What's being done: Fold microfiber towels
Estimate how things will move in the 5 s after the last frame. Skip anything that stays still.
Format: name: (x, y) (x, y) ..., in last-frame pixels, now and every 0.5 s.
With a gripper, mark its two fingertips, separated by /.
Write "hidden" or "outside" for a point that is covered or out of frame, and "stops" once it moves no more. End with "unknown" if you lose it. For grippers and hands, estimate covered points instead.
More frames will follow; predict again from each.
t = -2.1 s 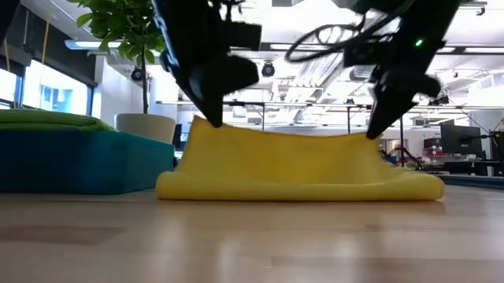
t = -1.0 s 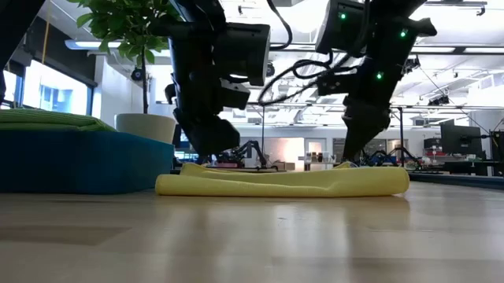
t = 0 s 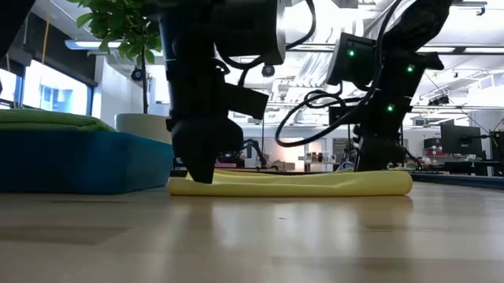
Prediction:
yellow microfiber towel: (290, 183) (290, 184) (290, 184) (286, 186) (277, 188) (279, 189) (289, 189) (304, 189) (320, 189) stops
robot's left gripper: (198, 185)/(200, 192) (199, 189)/(201, 194) (203, 188)/(205, 192) (198, 189)/(199, 193) (197, 188)/(198, 192) (307, 168)/(314, 165) (315, 131)/(321, 125) (206, 145)/(202, 142) (196, 145)/(193, 142) (190, 145)/(186, 142) (179, 144)/(173, 140)
robot's right gripper: (356, 185)/(355, 179) (357, 170)/(357, 163) (334, 171)/(335, 169) (332, 187)/(334, 185) (327, 174)/(330, 171) (351, 161)/(352, 164) (354, 170)/(362, 170) (383, 191)/(386, 184) (399, 178)/(398, 172) (402, 189)/(386, 183) (403, 219)/(381, 211)

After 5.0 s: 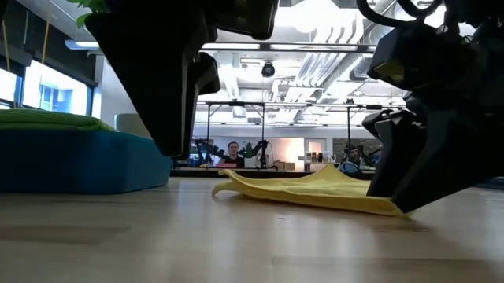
yellow microfiber towel: (323, 191) (331, 194) (355, 186) (380, 177) (393, 168) (384, 159) (367, 160) (369, 172) (370, 179) (370, 183) (369, 188)
robot's left gripper: (179, 144)/(173, 140) (209, 140)/(204, 140) (263, 137)/(255, 140) (258, 191)/(238, 207) (249, 201)/(241, 209) (270, 96)/(270, 94) (295, 110)/(295, 110) (289, 132)/(289, 133) (286, 138)/(287, 140) (279, 125)/(282, 133) (255, 129)/(257, 137)
robot's right gripper: (403, 219)/(381, 211) (414, 218)/(411, 217) (434, 151)/(434, 151) (456, 139)/(456, 139) (480, 132)/(480, 132) outside outside (407, 167)/(407, 167) (408, 159)/(403, 157) (407, 139)/(402, 144) (403, 108)/(395, 117)

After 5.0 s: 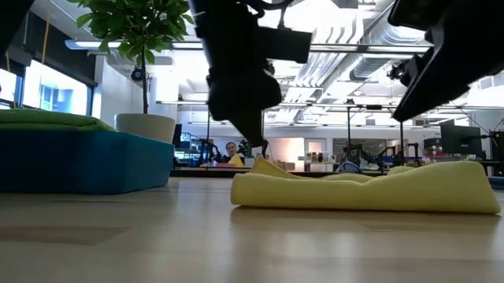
yellow microfiber towel: (369, 188) (381, 188) (385, 188) (386, 188) (386, 188) (386, 188) (386, 188) (386, 188) (386, 188) (390, 188) (394, 188)
robot's left gripper: (255, 129)/(257, 137) (221, 153)/(220, 156) (207, 151)/(204, 154) (208, 151)/(207, 153) (219, 150)/(220, 152) (257, 148)/(263, 148) (326, 126)/(344, 117) (328, 123)/(348, 114) (315, 125)/(334, 118) (273, 149)/(294, 144) (264, 184)/(306, 178)
robot's right gripper: (403, 108)/(395, 117) (394, 185)/(391, 180) (387, 161)/(387, 155) (400, 74)/(397, 76) (411, 83)/(407, 89) (431, 36)/(418, 48) (415, 72)/(407, 81) (402, 73)/(398, 79) (403, 79)/(399, 83) (403, 79)/(399, 83) (404, 85)/(399, 89)

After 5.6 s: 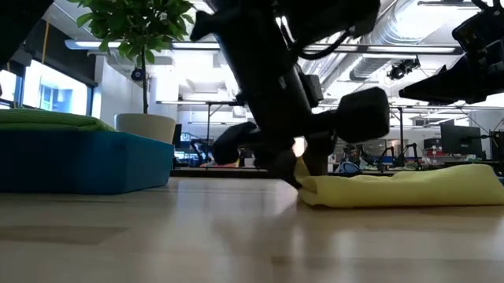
yellow microfiber towel: (400, 188) (303, 157) (206, 127) (124, 103) (65, 90) (69, 115) (69, 121) stops
robot's left gripper: (304, 191)/(319, 191) (299, 185)/(299, 185) (203, 101)/(203, 101) (135, 77)/(135, 77) (67, 71)/(67, 71) (50, 86)/(51, 87) (119, 53)/(123, 50) (156, 36)/(160, 29) (187, 67)/(188, 58) (156, 69)/(157, 58) (145, 86)/(146, 74)
robot's right gripper: (404, 91)/(400, 94) (405, 94)/(401, 97) (406, 97)/(401, 99) (406, 100)/(402, 101) stops

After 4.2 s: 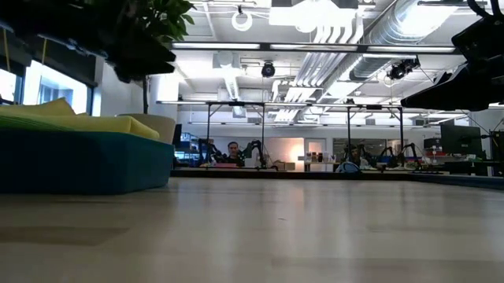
robot's left gripper: (176, 64)/(177, 53) (151, 72)/(151, 61) (144, 89)/(145, 76) (140, 103)/(141, 94) stops

